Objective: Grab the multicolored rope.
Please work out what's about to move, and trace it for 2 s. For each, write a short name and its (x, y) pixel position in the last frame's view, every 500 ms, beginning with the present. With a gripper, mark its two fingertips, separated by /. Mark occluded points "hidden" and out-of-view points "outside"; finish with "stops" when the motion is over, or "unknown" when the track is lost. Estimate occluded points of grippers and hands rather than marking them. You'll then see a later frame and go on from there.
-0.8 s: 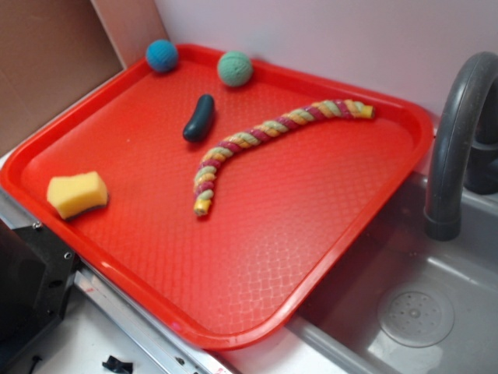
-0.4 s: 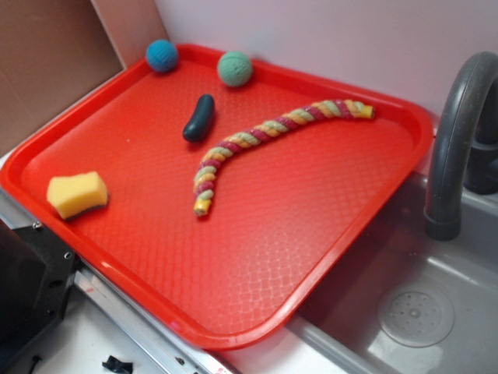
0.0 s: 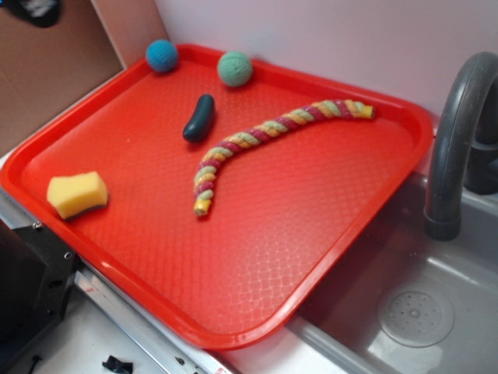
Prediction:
robot's right gripper: outside/(57, 13) (146, 23)/(188, 40) (210, 71)/(246, 93) (248, 117)/(278, 142) (264, 125)/(284, 144)

